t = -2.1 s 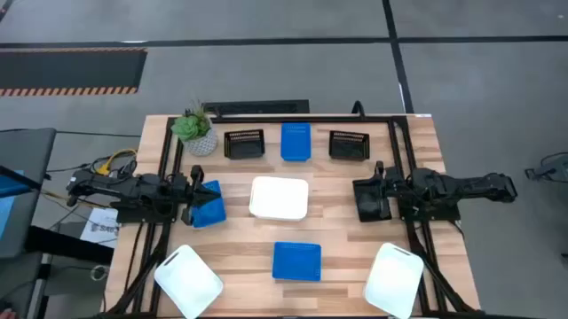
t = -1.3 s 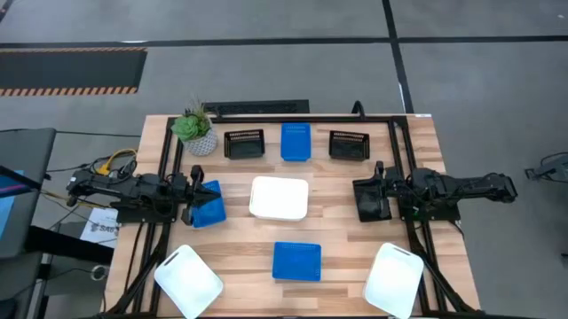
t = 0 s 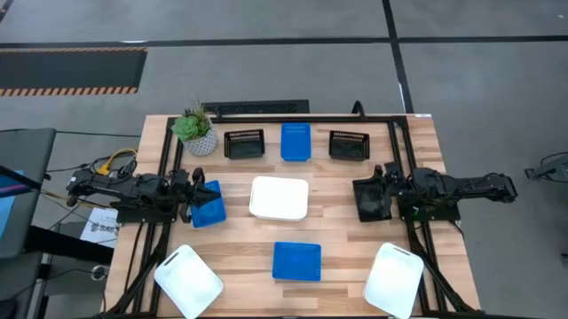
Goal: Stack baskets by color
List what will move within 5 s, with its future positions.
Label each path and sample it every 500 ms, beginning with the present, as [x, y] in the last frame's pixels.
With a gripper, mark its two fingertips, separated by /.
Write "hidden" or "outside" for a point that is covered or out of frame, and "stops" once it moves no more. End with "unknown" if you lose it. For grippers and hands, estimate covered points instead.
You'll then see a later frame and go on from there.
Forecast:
blue plastic basket: [296, 261] [296, 261] [296, 261] [296, 261] [296, 261] [296, 261] [296, 260] [294, 248] [280, 199] [287, 133] [294, 126]
robot's left gripper: [220, 196]/[220, 196] [215, 185]/[215, 186] [191, 165]/[186, 173] [201, 172]/[204, 177] [181, 190]/[186, 194] [182, 188]/[186, 193] stops
robot's right gripper: [353, 185]/[353, 182] [359, 173]/[358, 171] [363, 158]/[363, 151] [351, 174]/[358, 168] [319, 201]/[324, 195] [309, 238]/[311, 229] [308, 249]/[309, 239] [314, 245]/[314, 244] [295, 216]/[295, 215] [305, 126]/[306, 126] [307, 140]/[308, 140]

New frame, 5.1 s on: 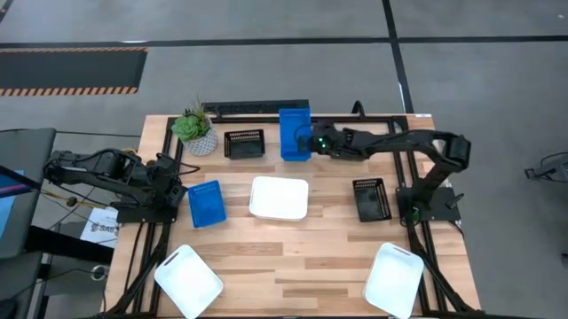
blue plastic basket: [296, 130] [298, 137] [298, 141] stops
black plastic basket: [372, 199] [372, 199] [372, 199] [372, 199] [372, 199] [372, 199] [374, 197] [364, 175] [357, 151] [356, 137] [353, 136]
robot's right gripper: [307, 142]/[308, 142] [311, 145]/[313, 145] [307, 143]/[315, 143] [350, 175]/[358, 172] [354, 203]/[366, 196] [354, 205]/[367, 199] [359, 203]/[362, 202] [354, 197]/[354, 197] [352, 163]/[352, 163] [353, 150]/[353, 150] [351, 150]/[351, 150]

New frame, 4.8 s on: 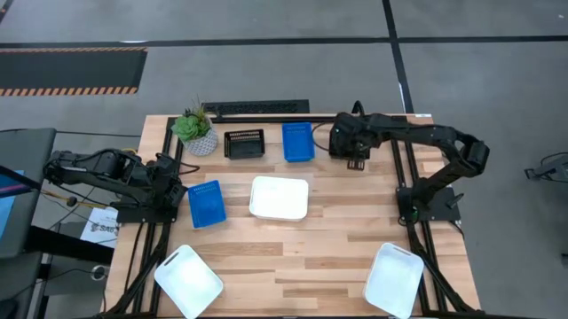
black plastic basket: [353, 136] [352, 138] [351, 140] [350, 142] [349, 144] stops
robot's right gripper: [353, 149]/[353, 148] [350, 151]/[350, 151] [347, 153]/[347, 153] [350, 158]/[350, 157] [348, 161]/[349, 157] [344, 159]/[347, 148] [341, 165]/[345, 154] [291, 177]/[295, 165] [257, 154]/[260, 141] [243, 153]/[245, 142] [248, 158]/[250, 148]

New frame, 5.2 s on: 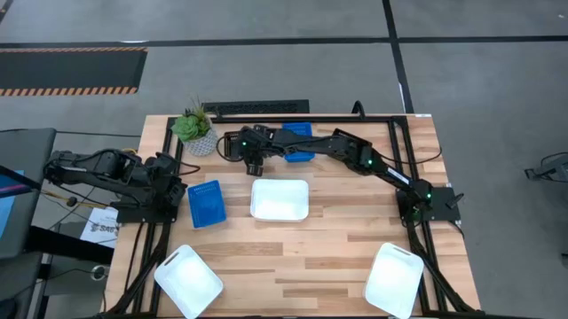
black plastic basket: [244, 144] [245, 143] [248, 138] [294, 129] [340, 119] [348, 131] [346, 143] [345, 145] stops
robot's right gripper: [249, 158]/[251, 148] [256, 161]/[257, 156] [253, 150]/[253, 149] [304, 120]/[304, 120] [347, 136]/[347, 136] [343, 152]/[343, 152] [344, 157]/[344, 157] [343, 162]/[344, 161] [342, 159]/[344, 156] [344, 152]/[348, 146] [359, 170]/[362, 167]

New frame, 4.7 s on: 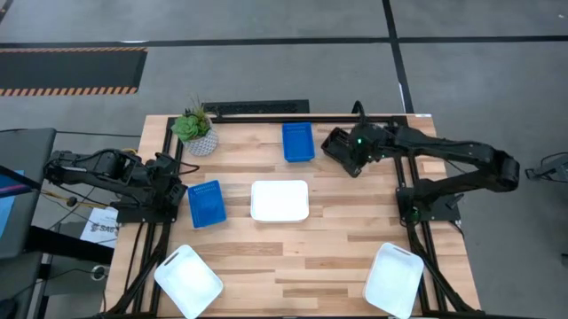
robot's right gripper: [350, 158]/[354, 154] [359, 171]/[362, 168] [357, 161]/[360, 159] [361, 185]/[364, 182] [373, 237]/[374, 232] [377, 276]/[381, 274] [373, 294]/[382, 290] [372, 273]/[382, 272] [368, 265]/[379, 264] [362, 260]/[372, 259] [360, 261]/[370, 260]

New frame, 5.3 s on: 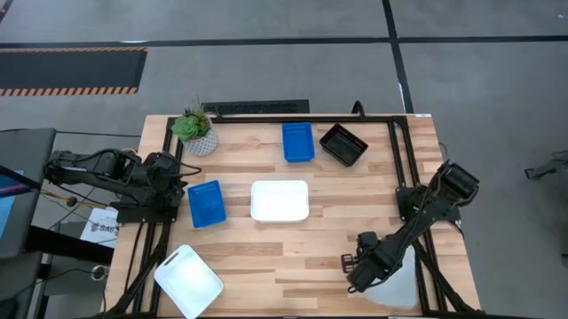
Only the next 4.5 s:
white plastic basket: [389, 271] [374, 233] [334, 183] [301, 164] [296, 174] [291, 185] [291, 191] [295, 192] [299, 195] [299, 195]
white plastic basket: [280, 201] [280, 201] [280, 201] [280, 201] [282, 200] [284, 199] [288, 198] [294, 198] [297, 198] [299, 197]
robot's right gripper: [364, 260]/[366, 260] [350, 239]/[350, 239] [309, 193]/[309, 193] [281, 191]/[281, 191] [275, 202]/[275, 202] [278, 212]/[278, 212] [283, 215]/[283, 215] [289, 215]/[289, 215] [294, 217]/[294, 217] [297, 219]/[296, 215]

